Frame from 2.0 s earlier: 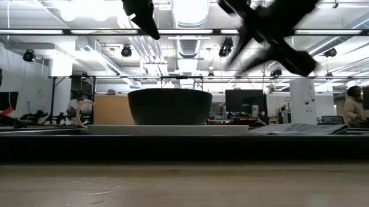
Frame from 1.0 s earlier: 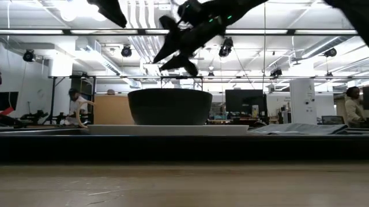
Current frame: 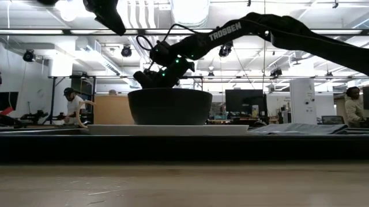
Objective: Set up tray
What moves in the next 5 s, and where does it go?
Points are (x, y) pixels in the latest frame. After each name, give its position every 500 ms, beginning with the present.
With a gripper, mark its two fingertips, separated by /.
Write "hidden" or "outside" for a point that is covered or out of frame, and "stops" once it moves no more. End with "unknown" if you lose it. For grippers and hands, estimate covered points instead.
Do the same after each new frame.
robot's left gripper: (122, 33)/(125, 32) (123, 34)/(125, 31) (118, 54)/(119, 56) (111, 94)/(107, 98) (138, 104)/(135, 106) (142, 115)/(137, 115) (148, 125)/(142, 127) (148, 133)/(142, 136) (147, 131)/(146, 131) (157, 78)/(155, 78) (133, 15)/(131, 15)
robot's right gripper: (138, 108)/(144, 111) (141, 115)/(147, 117) (157, 80)/(162, 83) outside outside outside outside outside outside outside outside

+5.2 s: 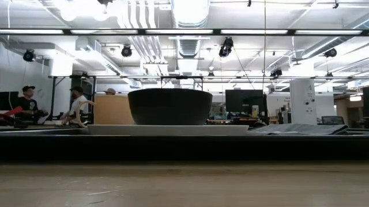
silvery utensil: hidden (90, 7) (98, 10) (106, 17) (113, 38) (147, 69) (222, 116) (238, 125) stops
robot's left gripper: (111, 3)/(109, 4) (97, 12)/(94, 14) (103, 12)/(101, 14) (114, 20)/(112, 21) (119, 18)/(116, 20) (126, 15)/(120, 19) (124, 17)/(124, 17) (130, 26)/(130, 26) (127, 21)/(127, 21) (126, 18)/(126, 18) (126, 18)/(126, 18)
robot's right gripper: outside outside (143, 1)/(146, 13) outside/(120, 8) (117, 2)/(117, 4) (119, 6)/(119, 6) (124, 6)/(124, 6) (183, 60)/(184, 61) (210, 94)/(217, 97) (220, 115)/(228, 118) (227, 126)/(234, 128)

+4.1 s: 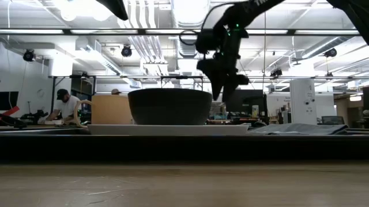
silvery utensil: (238, 125) (238, 125) (238, 125) (238, 125) (237, 122) (241, 106) (260, 92) (278, 95) (293, 116) (300, 127) (301, 131)
robot's right gripper: (215, 100)/(222, 102) (222, 119)/(229, 121) (228, 128)/(235, 129) (227, 127)/(233, 129) (231, 130)/(234, 130) (225, 102)/(225, 102) (252, 74)/(253, 74) (264, 102)/(266, 102) (282, 117)/(283, 117) (290, 133)/(291, 133) (286, 133)/(298, 136)

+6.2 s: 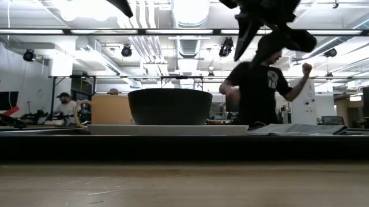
robot's left gripper: (132, 15)/(132, 15) (130, 16)/(130, 16) (102, 29)/(100, 28) (60, 42)/(55, 37) outside outside (8, 53)/outside (22, 43)/outside outside outside outside
robot's right gripper: (237, 62)/(249, 69) (225, 43)/(236, 50) (223, 41)/(234, 48) (223, 44)/(233, 51) (222, 47)/(232, 54) (222, 47)/(233, 54) (223, 44)/(234, 53) (250, 53)/(259, 60) (266, 56)/(271, 62) (263, 54)/(269, 62) (262, 54)/(269, 62)

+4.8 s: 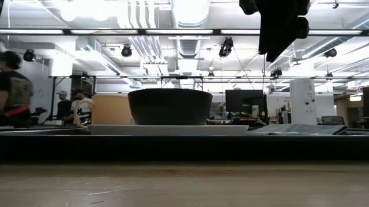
spoon with teal handle: hidden hidden hidden hidden hidden hidden hidden (86, 2) (113, 1) (140, 0) (148, 0)
robot's right gripper: (262, 54)/(269, 62) (262, 54)/(269, 62) (263, 54)/(270, 62) (264, 54)/(270, 62) (264, 54)/(269, 61) (263, 49)/(268, 58) outside/(272, 15) outside/(230, 8) outside/(204, 3) outside/(171, 9) outside/(165, 3)

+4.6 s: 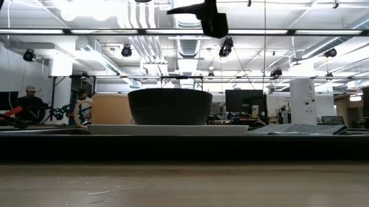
spoon with teal handle: (145, 0) (148, 0) (165, 3) (205, 21) (243, 57) (280, 93) (292, 114) (295, 125) (289, 127) (288, 128) (294, 129)
robot's right gripper: outside/(168, 11) outside/(165, 2) outside (206, 13)/(207, 15) (250, 53)/(251, 54) (271, 95)/(272, 97) (281, 128)/(283, 130) (278, 122)/(290, 134) (279, 99)/(289, 112) (279, 91)/(285, 96) (282, 107)/(289, 111)

